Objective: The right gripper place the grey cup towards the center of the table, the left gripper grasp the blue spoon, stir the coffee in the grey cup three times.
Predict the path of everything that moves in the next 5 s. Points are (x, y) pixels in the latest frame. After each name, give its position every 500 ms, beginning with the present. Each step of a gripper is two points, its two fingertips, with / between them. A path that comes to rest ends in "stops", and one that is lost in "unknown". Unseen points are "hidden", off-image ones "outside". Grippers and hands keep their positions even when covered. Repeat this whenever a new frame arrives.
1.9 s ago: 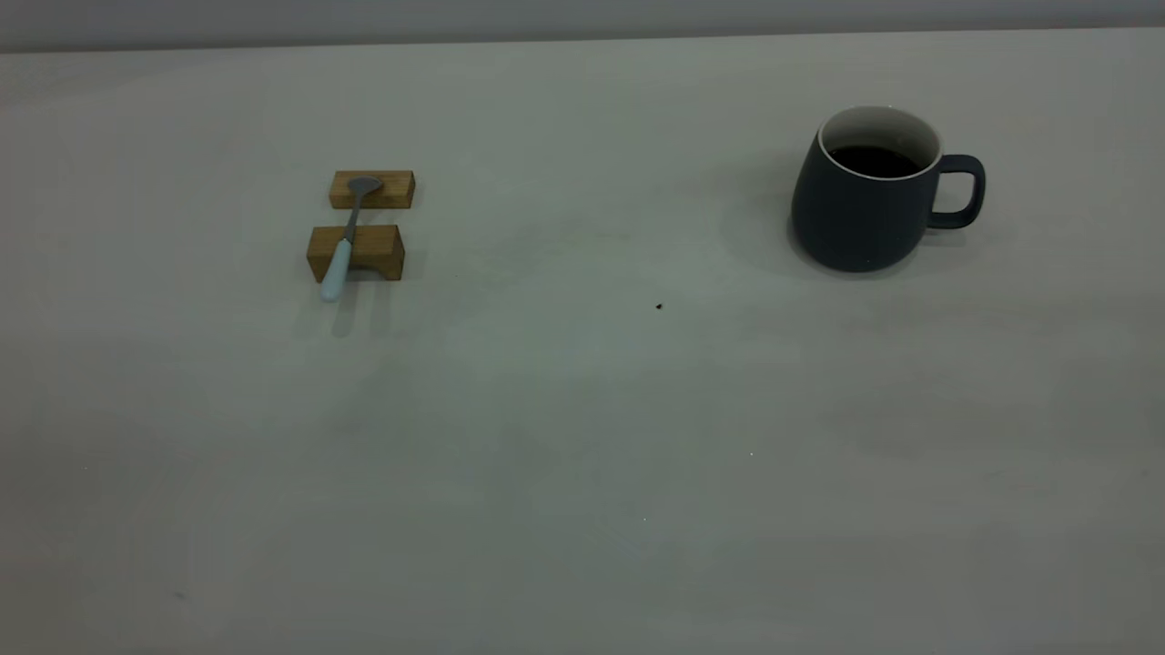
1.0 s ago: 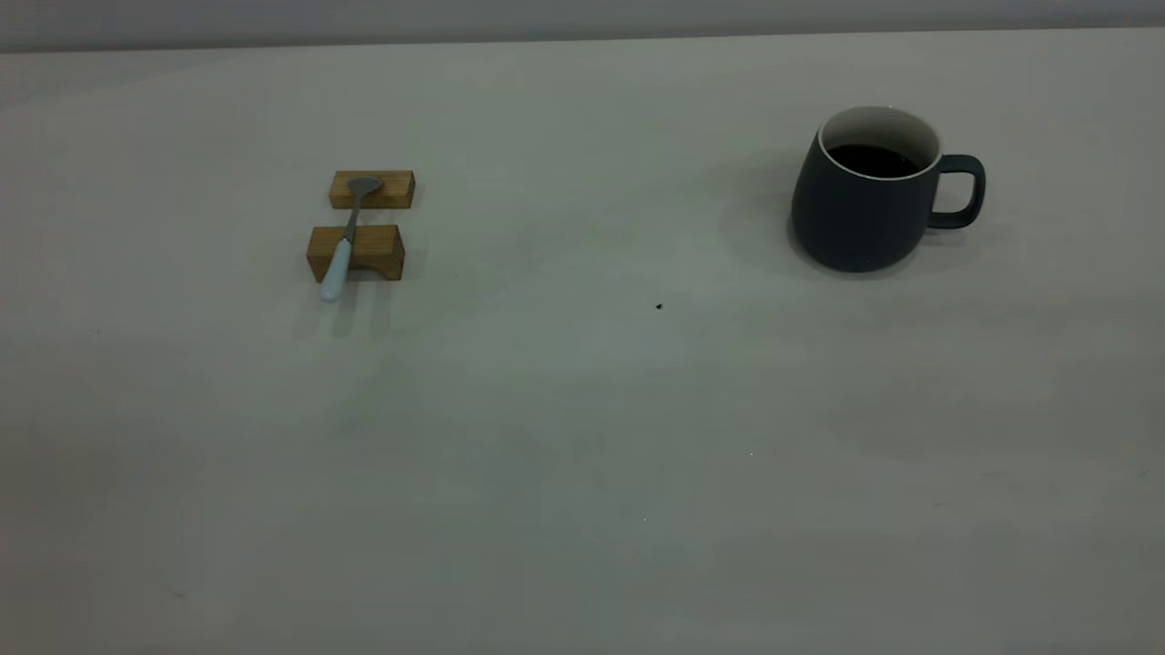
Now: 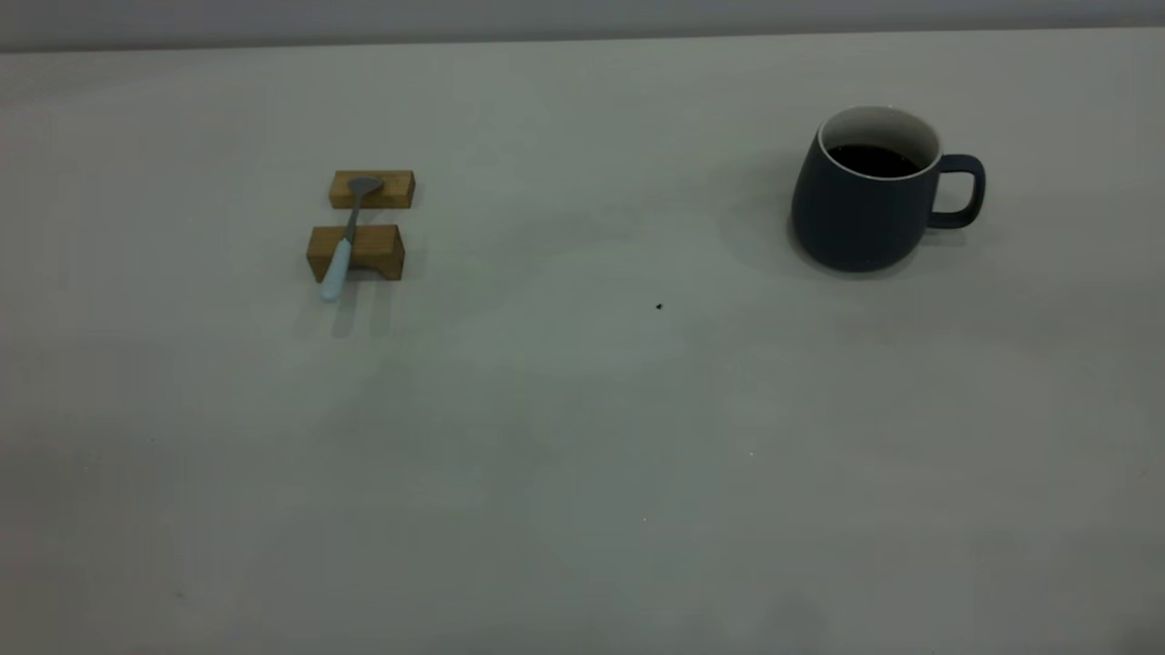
dark grey cup of coffee: (876, 189) (876, 189) (876, 189) (876, 189) (876, 189) (876, 189) (837, 178) (741, 197) (645, 213) stops
robot's right gripper: outside outside (1086, 139)/(1138, 80) (1014, 221)/(1036, 162) (978, 203)/(994, 143) (968, 206)/(980, 159) (928, 186)/(933, 166) (825, 203)/(830, 182) (718, 213)/(725, 191) (713, 153)/(735, 88) outside

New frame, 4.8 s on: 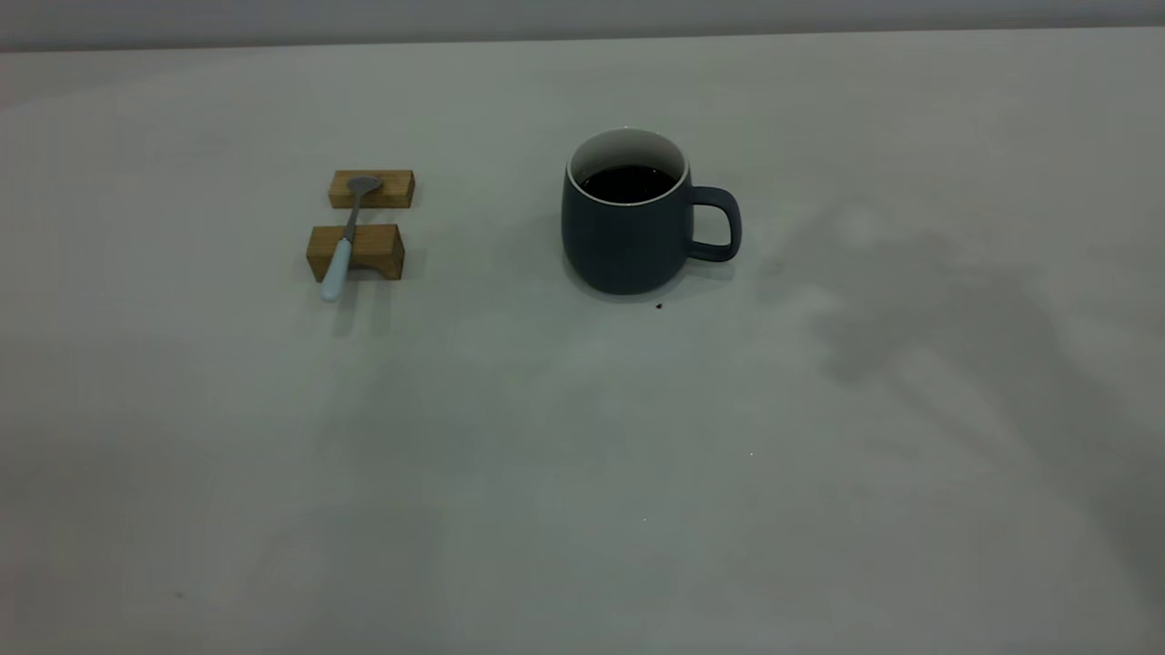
robot's left gripper: outside outside outside outside outside outside outside outside (139, 24)/(231, 24) (223, 163)/(310, 167) (277, 256)/(355, 258)

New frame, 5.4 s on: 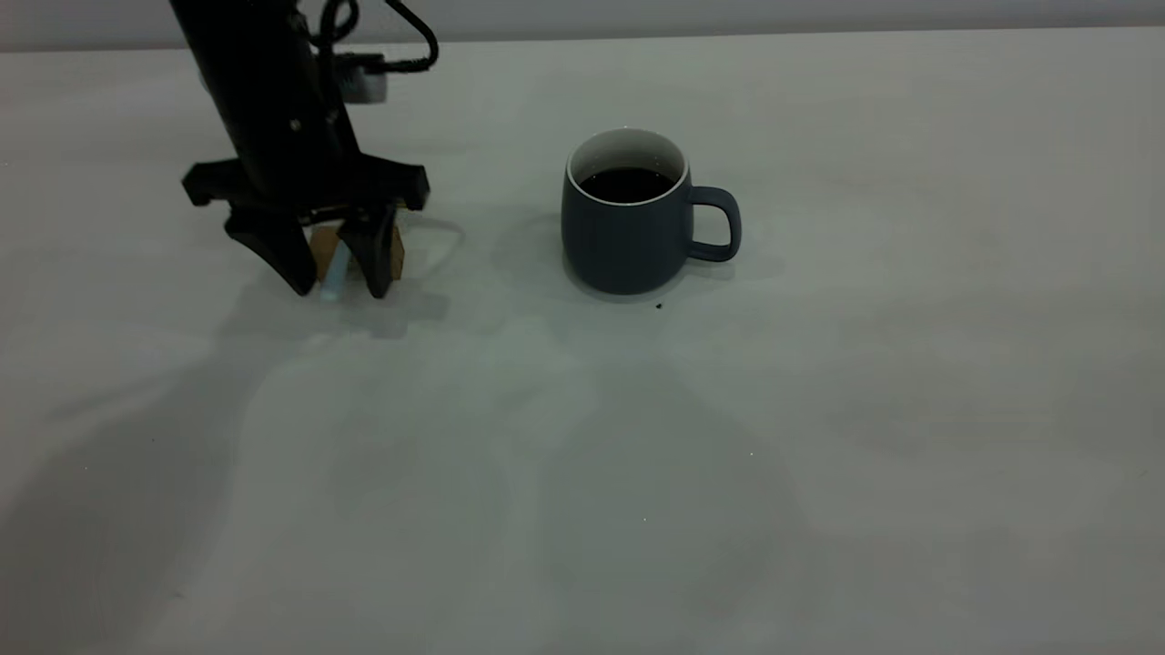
blue-handled spoon: (348, 238) (348, 237) (348, 237) hidden hidden hidden hidden (657, 110) (653, 116) (650, 122) (660, 122)
robot's left gripper: (309, 283)/(383, 286) (337, 289)/(365, 290) (334, 244)/(353, 245) outside outside outside outside (693, 59)/(695, 50) (696, 54)/(700, 40) (690, 68)/(692, 59) (664, 103)/(668, 91)

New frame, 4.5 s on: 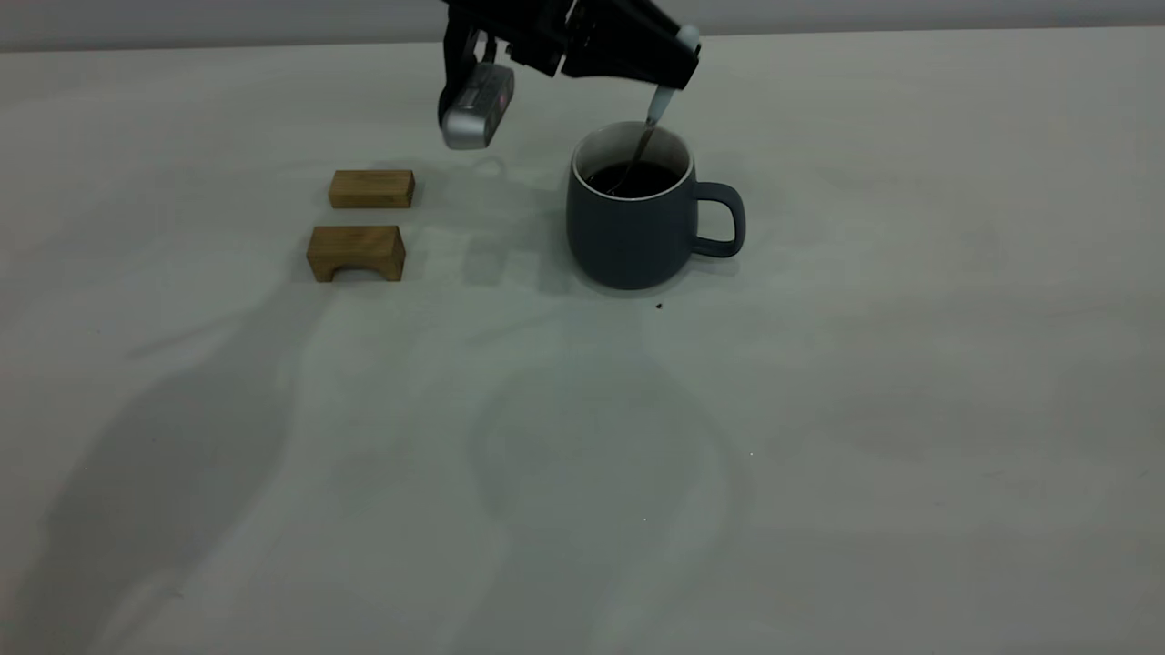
blue-handled spoon: (650, 122) (660, 122) (649, 142) (632, 151) (630, 142) (630, 135) (638, 135) (663, 147) stops
robot's left gripper: (688, 71)/(690, 62) (666, 100)/(671, 88) (683, 107)/(686, 97) (643, 123)/(647, 113) (684, 104)/(689, 92) (675, 96)/(677, 89) (654, 89)/(655, 81) (649, 101)/(659, 68) outside outside outside

